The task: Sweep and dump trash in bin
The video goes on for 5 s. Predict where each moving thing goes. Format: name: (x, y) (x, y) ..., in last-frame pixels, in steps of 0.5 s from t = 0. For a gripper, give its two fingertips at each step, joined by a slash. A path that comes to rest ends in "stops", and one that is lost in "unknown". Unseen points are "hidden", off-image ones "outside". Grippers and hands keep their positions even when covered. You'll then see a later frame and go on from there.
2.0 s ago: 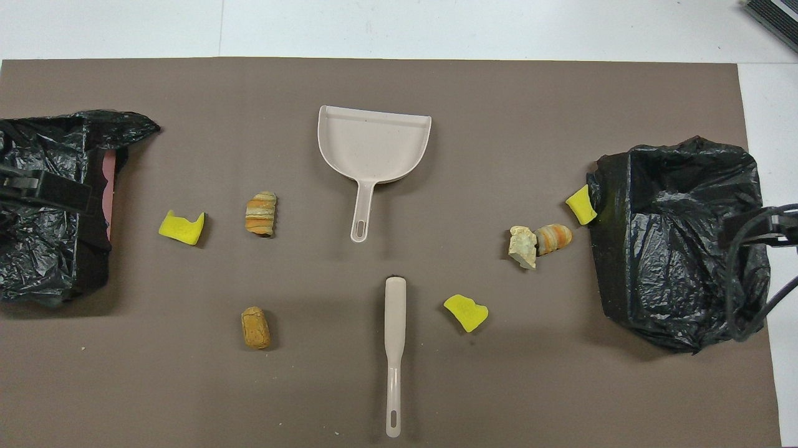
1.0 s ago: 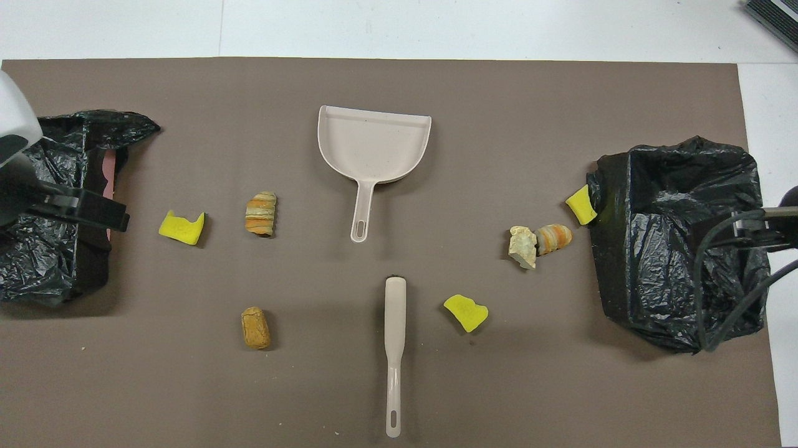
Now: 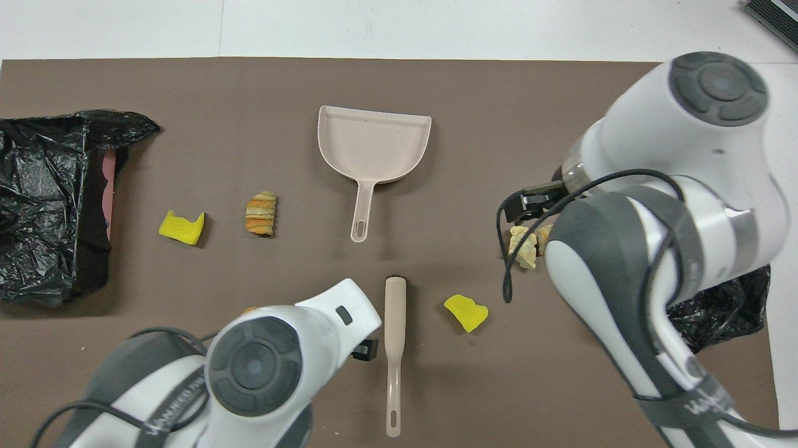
beige dustpan: (373, 154) (373, 154) (373, 154) (373, 154) (372, 154) (374, 148) (375, 143) (359, 162) (363, 210) (377, 245) (370, 246)
beige hand brush: (394, 353) (394, 353) (394, 353) (397, 357) (391, 361) (324, 328) (248, 288) (187, 280) (152, 268) (139, 257) (171, 248)
yellow and green sponge piece: (182, 228) (182, 228) (182, 228) (182, 228) (182, 228) (182, 228) (182, 228) (182, 228) (182, 228) (183, 228) (209, 226)
robot's left gripper: (357, 340)/(302, 331) (414, 381)/(366, 372) (416, 393)/(371, 384) (394, 395)/(381, 391) (385, 402)/(372, 397) (340, 391)/(327, 384) (240, 332)/(225, 327) (197, 321)/(181, 323) (170, 305)/(154, 309) (156, 292)/(141, 297) (178, 284)/(163, 285)
robot's right gripper: (570, 209)/(515, 218) (468, 220)/(417, 222) (414, 218)/(365, 214) (394, 209)/(348, 206) (383, 212)/(353, 210) (380, 214)/(364, 213) (387, 199)/(371, 200) (409, 206)/(396, 216) (428, 221)/(422, 236) (447, 227)/(447, 243) (438, 227)/(439, 243)

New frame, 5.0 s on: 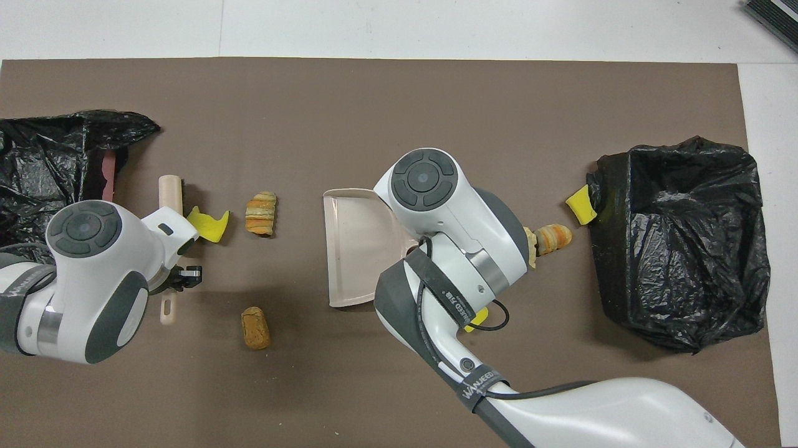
beige dustpan: (370, 246) (362, 245) (362, 245) (362, 245) (362, 245) (362, 252) (360, 269) (355, 281) (348, 289) (346, 289) (351, 284)
beige hand brush: (168, 248) (221, 250) (274, 271) (306, 285) (313, 305) (315, 339) (258, 352) (237, 363) (259, 332) (281, 305) (291, 297)
yellow and green sponge piece: (207, 225) (259, 233) (322, 260) (337, 266) (338, 266) (343, 278) (345, 296) (340, 309) (333, 318) (337, 317) (351, 311)
striped croissant piece: (261, 213) (290, 212) (310, 223) hidden (325, 234) (336, 255) (337, 272) (331, 286) (324, 294) (333, 294) (359, 289)
brown nugget: (256, 327) (256, 327) (256, 327) (256, 327) hidden hidden hidden (263, 325) (286, 315) (310, 293) (334, 273)
robot's left gripper: (177, 284)/(162, 285) (224, 287)/(210, 286) (274, 309)/(261, 306) (305, 328)/(291, 325) (320, 347)/(305, 347) (325, 382)/(309, 382) (271, 392)/(255, 398) (257, 392)/(244, 401) (289, 359)/(278, 368) (325, 325)/(312, 332) (321, 333)/(307, 337)
robot's right gripper: (439, 227)/(440, 243) (430, 228)/(431, 244) (430, 230)/(431, 246) (431, 231)/(431, 246) (431, 232)/(432, 247) (432, 239)/(433, 254) (434, 250)/(435, 265) (426, 261)/(428, 277) (418, 267)/(420, 283) stops

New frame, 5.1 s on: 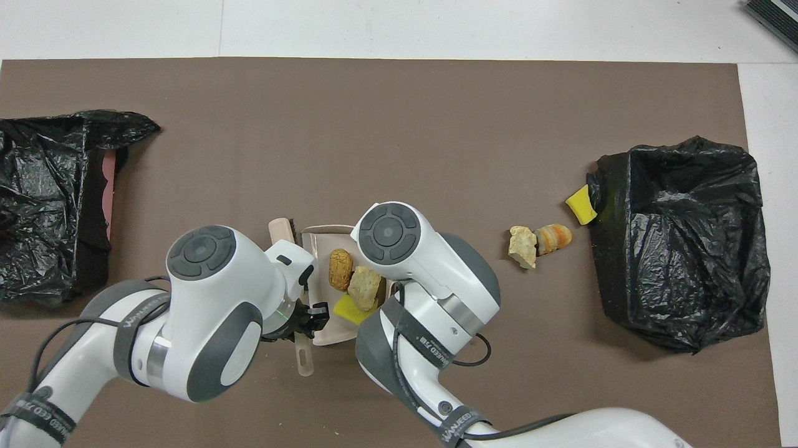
beige dustpan: (352, 283) (397, 251) (498, 207) (624, 183) (725, 192) (761, 216) (783, 236) (757, 231) (705, 213) (627, 198) (525, 188)
beige hand brush: (293, 295) (304, 317) (344, 367) (360, 398) stops
yellow and green sponge piece: (354, 310) (401, 283) (497, 242) (617, 222) (716, 233) (714, 255) (678, 269) (666, 274) stops
striped croissant piece: (365, 287) (411, 258) (511, 217) (637, 199) (739, 209) (736, 226) (699, 238) hidden hidden hidden hidden
brown nugget: (340, 269) (385, 239) (484, 193) (608, 171) (709, 180) (707, 193) (674, 195) hidden hidden (663, 195) (663, 195)
robot's left gripper: (309, 331)/(295, 334) (321, 348)/(306, 350) (351, 415)/(336, 414) (371, 442)/(357, 444) (369, 442)/(348, 443) (377, 384)/(327, 384) (278, 265)/(224, 261) (183, 220)/(118, 211) (99, 213)/(26, 199) (84, 204)/(10, 190) (77, 204)/(1, 191)
robot's right gripper: (423, 260)/(425, 275) (472, 233)/(475, 249) (585, 191)/(587, 208) (734, 180)/(733, 198) outside outside outside outside outside (699, 269)/(681, 276) (548, 253)/(530, 254)

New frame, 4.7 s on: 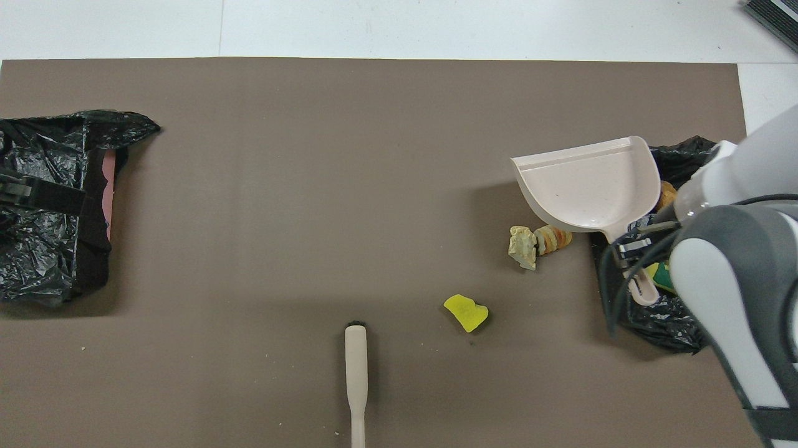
beige dustpan: (592, 193) (484, 185) (399, 183) (368, 187) (368, 187) (368, 187) (368, 187) (368, 187) (368, 187) (365, 182) (354, 173)
beige hand brush: (357, 398) (357, 398) (357, 398) (357, 398) (357, 398) (357, 398) (357, 398) (357, 398) (359, 399) (374, 402) (429, 379)
robot's left gripper: (82, 204)/(9, 191) (75, 204)/outside (73, 204)/outside (72, 204)/outside (74, 212)/outside (127, 199)/(56, 183) (292, 203)/(238, 192) (363, 224)/(315, 217) (379, 242)/(336, 239) (367, 248)/(345, 246) (335, 234)/(321, 229)
robot's right gripper: (637, 262)/(619, 265) (497, 250)/(480, 251) (388, 250)/(372, 248) (373, 247)/(344, 243) (357, 282)/(306, 275) (363, 361)/(310, 354) (377, 420)/(325, 414) (376, 432)/(336, 426) (363, 434)/(350, 432) (368, 438)/(355, 436) (429, 414)/(416, 409)

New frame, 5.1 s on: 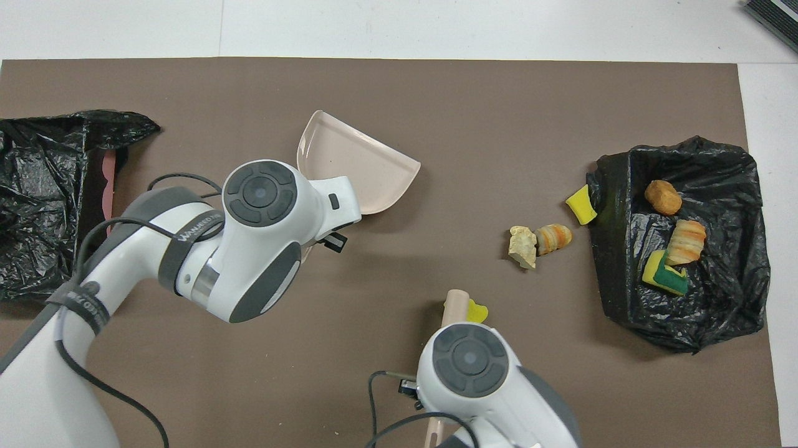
beige dustpan: (350, 171) (350, 218) (348, 253) (344, 267) (341, 272) (343, 280) (347, 287) (349, 289) (347, 291) (348, 298) (352, 299)
beige hand brush: (445, 371) (539, 309) (591, 265) (565, 263) (514, 271) (511, 259) (511, 264) (453, 293) (411, 314) (447, 323) (483, 360)
pale bread chunk: (522, 246) (522, 246) (522, 246) (502, 252) (460, 266) (438, 273) (438, 273) (409, 298) (370, 333) stops
striped croissant tip: (554, 238) (554, 238) (554, 238) (531, 244) (486, 257) (464, 263) (463, 263) (424, 282) (372, 305) stops
small yellow sponge piece: (581, 204) (581, 204) (580, 204) (557, 211) (500, 222) (468, 227) (464, 228) (416, 248) (356, 273) stops
robot's left gripper: (318, 235)/(304, 227) (285, 259)/(277, 245) (274, 281)/(270, 266) (268, 289)/(266, 273) (267, 290)/(265, 274) (266, 301)/(264, 285) (274, 306)/(273, 290) stops
robot's right gripper: (449, 401)/(435, 397) (548, 332)/(532, 331) (626, 281)/(611, 283) (592, 277)/(579, 280) (512, 299)/(500, 303) (530, 280)/(517, 284) (533, 282)/(520, 285) (466, 312)/(454, 315) (401, 340)/(388, 343) (465, 351)/(451, 352) (497, 394)/(483, 391)

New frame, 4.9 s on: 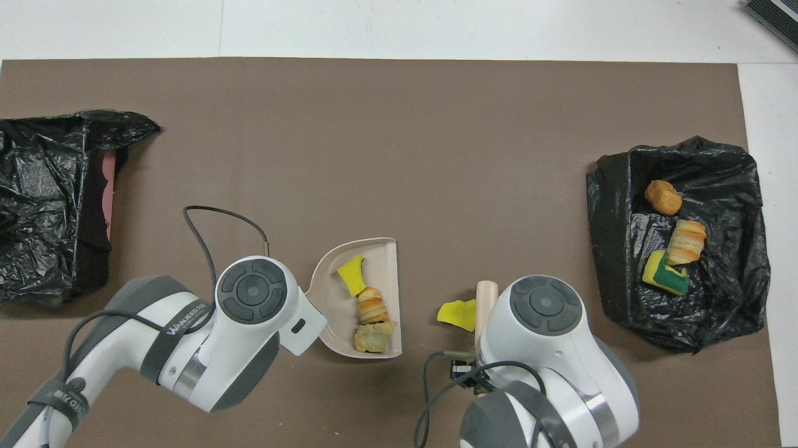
beige dustpan: (352, 299) (352, 299) (352, 299) (345, 297) (321, 289) (263, 267) (162, 229) (41, 192) hidden hidden hidden
beige hand brush: (483, 358) (487, 366) (408, 342) (391, 336) (404, 343) (374, 370) (364, 382) stops
yellow sponge piece: (459, 314) (459, 314) (383, 289) (356, 281) (334, 275) (279, 252) (179, 213) (51, 175) hidden hidden (4, 198)
pale bread chunk: (374, 337) (374, 337) (359, 333) (345, 332) (317, 324) (261, 301) (169, 270) (50, 236) hidden hidden (1, 259)
striped croissant tip: (370, 306) (370, 306) (351, 306) (333, 305) (306, 296) (249, 274) (155, 242) (30, 209) hidden hidden (0, 225)
small yellow sponge piece: (352, 275) (352, 275) (338, 273) (328, 272) (305, 263) (249, 239) (145, 205) (11, 172) hidden hidden hidden
robot's left gripper: (276, 310)/(276, 294) (277, 311)/(276, 295) (277, 310)/(276, 295) (268, 306)/(269, 291) (245, 293)/(247, 278) (182, 269)/(184, 253) (59, 246)/(59, 227) outside outside outside outside
robot's right gripper: (492, 389)/(478, 387) (490, 393)/(477, 389) (415, 363)/(402, 360) (389, 368)/(376, 369) (430, 359)/(417, 360) (382, 403)/(369, 404) (372, 412)/(359, 413) (384, 410)/(339, 413) (443, 357)/(382, 365) (559, 270)/(495, 283) (683, 234)/(615, 244)

